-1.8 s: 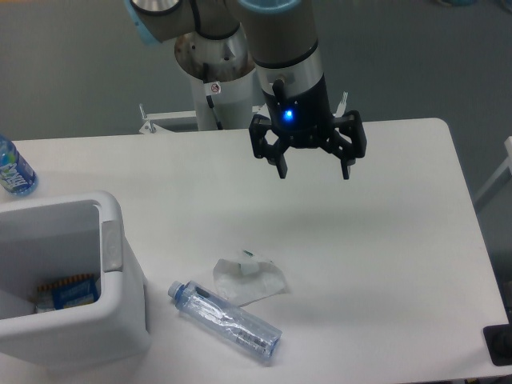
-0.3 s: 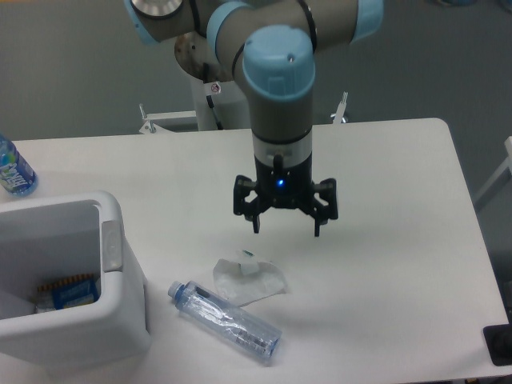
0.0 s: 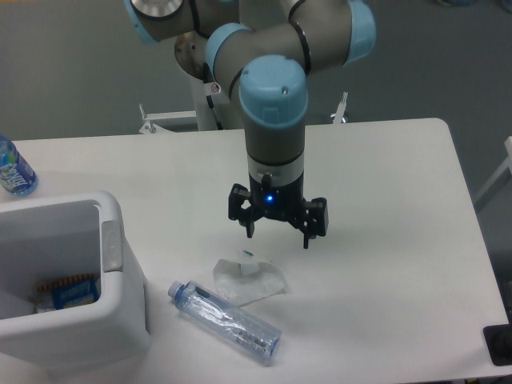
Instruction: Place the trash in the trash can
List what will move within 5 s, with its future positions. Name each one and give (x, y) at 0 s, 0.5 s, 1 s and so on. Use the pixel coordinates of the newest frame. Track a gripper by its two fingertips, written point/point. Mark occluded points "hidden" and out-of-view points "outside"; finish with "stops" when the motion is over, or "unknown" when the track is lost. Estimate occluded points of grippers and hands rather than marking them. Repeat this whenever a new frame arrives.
white plastic wrapper: (250, 279) (250, 279) (250, 279) (250, 279) (255, 270) (260, 253) (260, 241) (253, 240) (206, 233) (130, 246) (66, 264)
gripper: (305, 244)/(253, 235) (283, 252)/(243, 230) (266, 276)/(230, 251) (250, 275)/(218, 249) (235, 267)/(226, 260) (233, 259)/(233, 259) (232, 239)/(232, 239) (229, 235)/(229, 235) (185, 227)/(185, 227) (103, 234)/(103, 234) (25, 262)/(22, 261)

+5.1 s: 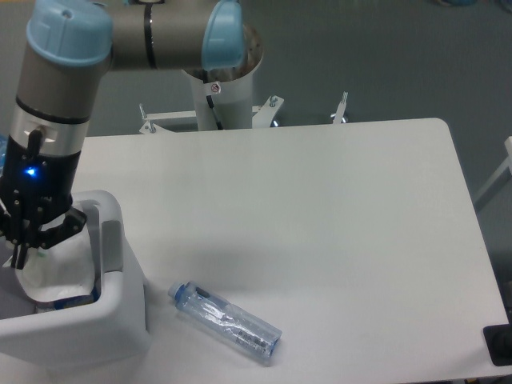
white plastic wrapper: (56, 267) (60, 298) (84, 294) stops
clear plastic bottle: (226, 321) (226, 321) (226, 321) (226, 321) (226, 321) (226, 321) (226, 321) (226, 321) (226, 321) (227, 316) (233, 305)
gripper: (22, 264)/(18, 263) (35, 274)/outside (101, 273)/(28, 260) (243, 285)/(186, 301) (309, 305)/(268, 333) (298, 317)/(262, 347) (293, 325)/(258, 354) (291, 329)/(256, 358) (283, 331)/(250, 357) (278, 334)/(249, 357) (275, 336)/(251, 355)

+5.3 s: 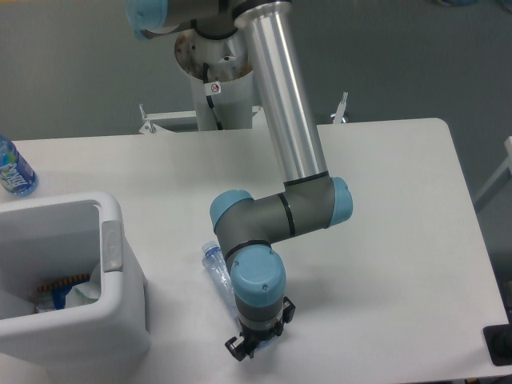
clear plastic bottle: (237, 298) (237, 298) (237, 297) (260, 291) (282, 286) (303, 281) (227, 263) (150, 246) (81, 238) (50, 257) (31, 274)
gripper: (274, 336)/(252, 354) (274, 337)/(254, 353) (271, 338)/(255, 351) (278, 340)/(261, 353) (319, 332)/(300, 346) (354, 321)/(331, 337) (303, 289)/(273, 301) (190, 266)/(151, 274) (95, 279)/(53, 283) (56, 302)/(14, 305) (21, 322)/outside

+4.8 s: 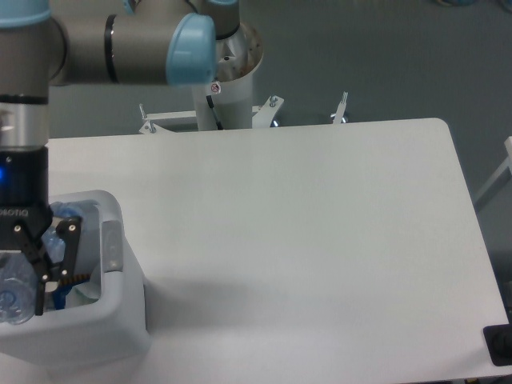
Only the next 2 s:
clear plastic bottle: (33, 268) (28, 282) (36, 294) (67, 290) (67, 290)
gripper: (30, 312)/outside (21, 330)/outside (55, 318)/outside (125, 296)/(44, 312) (282, 275)/(212, 303)

